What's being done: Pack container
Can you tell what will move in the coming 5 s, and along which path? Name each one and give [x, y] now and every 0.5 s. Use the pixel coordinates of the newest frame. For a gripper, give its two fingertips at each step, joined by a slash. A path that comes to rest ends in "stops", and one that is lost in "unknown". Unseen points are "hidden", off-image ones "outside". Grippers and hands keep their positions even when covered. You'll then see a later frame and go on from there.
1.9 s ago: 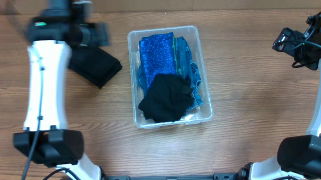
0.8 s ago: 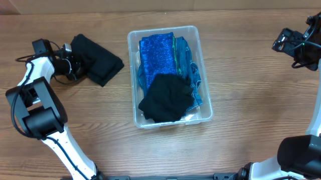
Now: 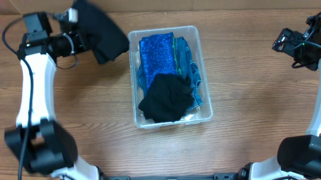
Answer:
folded black cloth: [100, 31] [155, 67] [162, 79] [165, 73] [167, 86] [167, 84] [171, 86] [171, 87] [171, 86] [170, 87] [168, 88]
robot's left gripper: [100, 38]/[101, 37] [150, 86]/[151, 87] [148, 84]/[149, 86] [154, 78]/[154, 80] [154, 86]/[154, 88] [155, 89]/[155, 91] [164, 70]/[165, 85] [159, 55]/[165, 79] [186, 54]/[189, 62] [189, 81]/[190, 83] [184, 79]/[189, 86]

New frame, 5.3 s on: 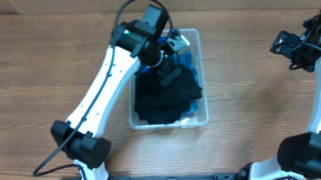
robot's left gripper: [161, 61]/[178, 80] [152, 89]/[167, 99] [150, 73]/[170, 86] [92, 37]/[118, 33] [67, 47]/[92, 38] [63, 62]/[92, 57] [61, 85]/[91, 80] [64, 86]/[93, 81] [69, 88]/[97, 82] [74, 91]/[100, 86] [77, 94]/[101, 88]
robot's right gripper: [272, 47]/[297, 60] [272, 47]/[297, 60] [272, 47]/[297, 60] [242, 32]/[269, 36] [242, 34]/[269, 37] [249, 45]/[279, 47] [242, 89]/[271, 91] [238, 95]/[266, 98] [240, 85]/[268, 85] [233, 101]/[260, 100] [236, 100]/[264, 101]

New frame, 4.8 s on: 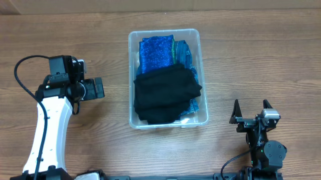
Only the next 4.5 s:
robot's left gripper: [76, 93]/[101, 88] [77, 94]/[101, 88] [77, 94]/[102, 88] [69, 85]/[98, 81] [74, 93]/[104, 93] [77, 104]/[105, 102] [80, 107]/[107, 105] stops

